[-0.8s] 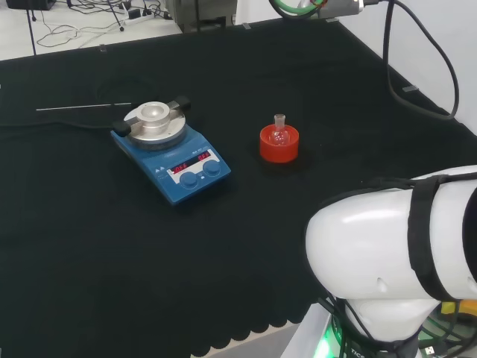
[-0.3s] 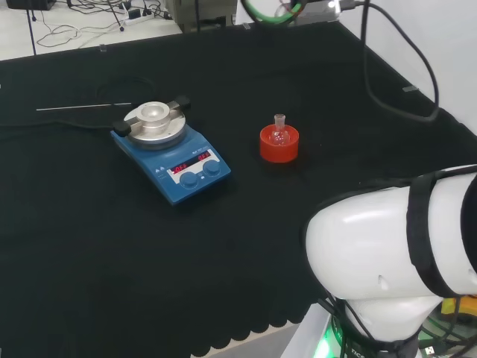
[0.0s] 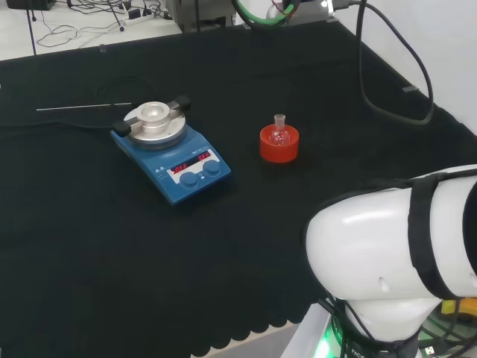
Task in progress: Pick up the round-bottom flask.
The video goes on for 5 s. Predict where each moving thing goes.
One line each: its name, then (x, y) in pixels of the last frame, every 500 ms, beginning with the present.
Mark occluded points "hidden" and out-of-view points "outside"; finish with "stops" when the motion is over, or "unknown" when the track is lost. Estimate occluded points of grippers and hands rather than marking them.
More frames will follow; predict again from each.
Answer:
robot's hand: outside outside (278, 2) (281, 40) (284, 73) (280, 89) (281, 104) (284, 110) (284, 117) (279, 119) (280, 122)

